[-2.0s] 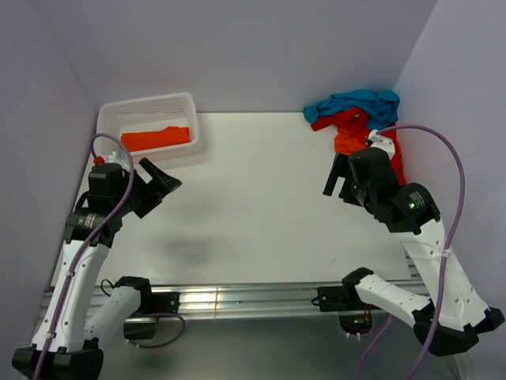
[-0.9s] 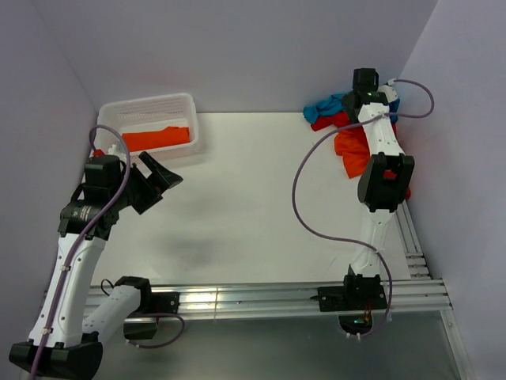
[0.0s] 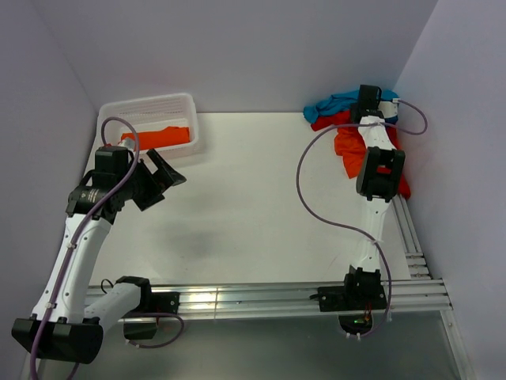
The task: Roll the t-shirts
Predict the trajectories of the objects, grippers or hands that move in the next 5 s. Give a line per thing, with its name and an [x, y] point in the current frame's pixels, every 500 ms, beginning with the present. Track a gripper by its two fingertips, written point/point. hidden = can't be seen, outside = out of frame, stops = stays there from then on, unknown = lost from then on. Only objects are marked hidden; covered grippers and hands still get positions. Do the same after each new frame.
red t-shirt: [365, 139] [364, 127] [368, 97] [342, 105] [274, 186] [261, 226] [262, 229] [263, 230] [263, 230] [263, 230] [243, 211]
blue t-shirt: [360, 106] [355, 105] [347, 120] [352, 126] [354, 122] stops
robot's left gripper: [164, 196]/[184, 178] [165, 195]/[185, 178] [162, 194]/[182, 177] [155, 185]/[175, 170] [130, 178]/[151, 161] [139, 177]/[160, 160] [177, 202]/[197, 187] [205, 218]/[227, 205] [209, 228]/[231, 216] [233, 229]/[240, 226] [217, 182]/[221, 179]
robot's right gripper: [354, 109]/[354, 113] [361, 86]/[361, 86] outside outside [269, 69]/[271, 88] [307, 132]/[321, 146] [317, 160]/[320, 161] [333, 153]/[334, 154] [359, 125]/[360, 131] [326, 100]/[332, 111] [275, 197]/[286, 201]

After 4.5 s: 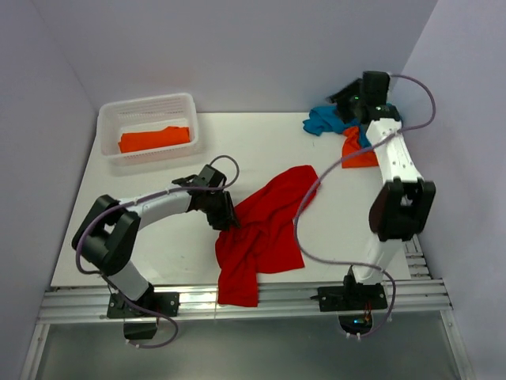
red t-shirt: [263, 230] [243, 211] [230, 199] [232, 199] [238, 201] [245, 203] stops
robot's left gripper: [233, 229]/[240, 226] [217, 182]/[221, 179] [177, 184]/[197, 169] [163, 227]/[184, 209] [167, 226]/[187, 210] [191, 240]/[215, 230] [179, 241]/[205, 234] [176, 239]/[196, 233] [176, 235]/[197, 229] [177, 234]/[199, 227] [179, 229]/[201, 221]
robot's right gripper: [326, 100]/[332, 111] [275, 197]/[286, 202] [240, 193]/[256, 192] [208, 182]/[223, 177] [240, 191]/[240, 191] [275, 221]/[275, 221] [278, 248]/[294, 248] [261, 253]/[275, 255] [259, 258]/[271, 264] [253, 253]/[261, 259] [261, 252]/[269, 258]

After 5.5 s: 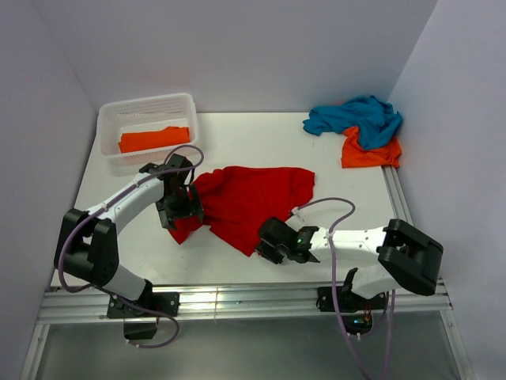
red t-shirt: [247, 206] [247, 206] [255, 210] [255, 210] [256, 209] [250, 205] [244, 204] [240, 205] [243, 205] [241, 200] [239, 195]
robot's left gripper: [178, 229]/[200, 221] [177, 230]/[200, 221] [176, 247]/[198, 236] [186, 254]/[208, 244] [196, 253]/[196, 253] [194, 209]/[194, 209] [157, 191]/[157, 191] [142, 185]/[142, 185] [178, 173]/[178, 173] [186, 164]/[186, 164] [148, 162]/[148, 162]
robot's right gripper: [256, 249]/[263, 254] [277, 255]/[277, 255] [305, 244]/[305, 244] [306, 244]/[306, 244] [308, 239]/[308, 239] [314, 196]/[314, 196] [316, 188]/[316, 188] [327, 193]/[327, 193] [326, 190]/[326, 190] [324, 183]/[324, 183] [316, 184]/[316, 184]

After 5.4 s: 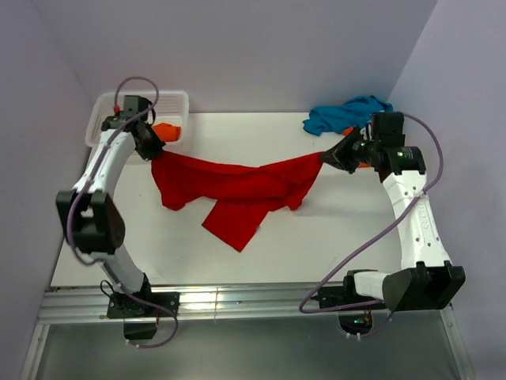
red t-shirt: [236, 190] [235, 177] [245, 205] [245, 204] [241, 158] [271, 283] [252, 275] [238, 270] [234, 241] [233, 220] [232, 220]
robot's left gripper: [160, 156]/[160, 156] [116, 135]/[116, 135] [55, 143]/[55, 143] [71, 95]/[71, 95] [69, 114]/[69, 114] [26, 204]/[26, 204] [100, 158]/[100, 158] [154, 188]/[154, 188] [165, 161]/[165, 161] [162, 158]/[162, 157] [139, 161]/[151, 148]
robot's right gripper: [319, 157]/[319, 157] [332, 119]/[332, 119] [435, 152]/[435, 152] [398, 55]/[398, 55] [392, 71]/[392, 71] [465, 300]/[465, 300] [351, 129]/[351, 129] [318, 171]/[318, 171] [294, 134]/[294, 134] [276, 109]/[279, 115] [278, 108]/[285, 121]

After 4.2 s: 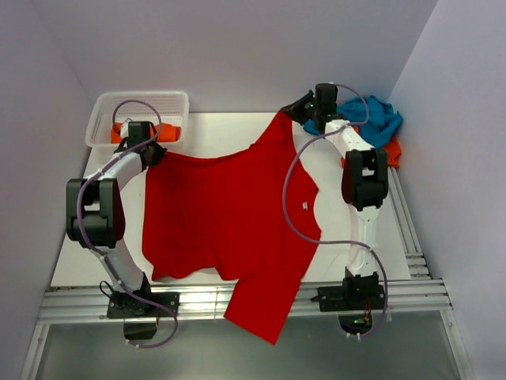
red t-shirt: [233, 219] [232, 220] [232, 220] [232, 220] [232, 220] [232, 219] [232, 215] [233, 210] stops
robot's left gripper: [163, 155]/[163, 155] [149, 163]/[160, 152] [136, 176]/[148, 161] [153, 217]/[164, 204] [156, 221]/[167, 210] [157, 220]/[168, 209] [158, 212]/[169, 201] [158, 196]/[170, 184] [143, 200]/[162, 182] [147, 240]/[165, 218] [149, 249]/[164, 225]
robot's right gripper: [282, 110]/[282, 110] [273, 103]/[279, 117] [287, 137]/[297, 149] [298, 230]/[303, 233] [309, 237]/[309, 237] [308, 231]/[308, 231] [310, 219]/[310, 219] [311, 211]/[311, 212] [310, 210]/[321, 218] [298, 267]/[310, 273] [290, 302]/[302, 306]

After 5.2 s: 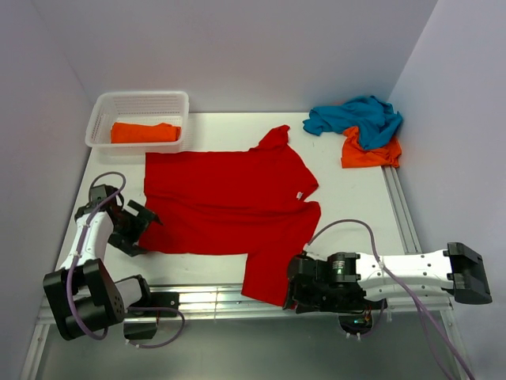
robot's left gripper: [147, 249]/[161, 225] [146, 249]/[159, 225] [146, 252]/[158, 228] [137, 259]/[145, 238] [138, 252]/[142, 238] [141, 249]/[142, 248] [140, 248]/[140, 248] [136, 249]/[136, 249] [134, 242]/[134, 242] [133, 235]/[133, 235] [138, 241]/[138, 241]
robot's right gripper: [284, 307]/[296, 311] [283, 308]/[285, 309] [288, 293]/[288, 293] [290, 272]/[290, 272] [286, 266]/[286, 266] [286, 264]/[286, 264] [289, 255]/[289, 255] [302, 260]/[302, 260] [301, 241]/[301, 241] [303, 235]/[303, 235] [311, 254]/[311, 254]

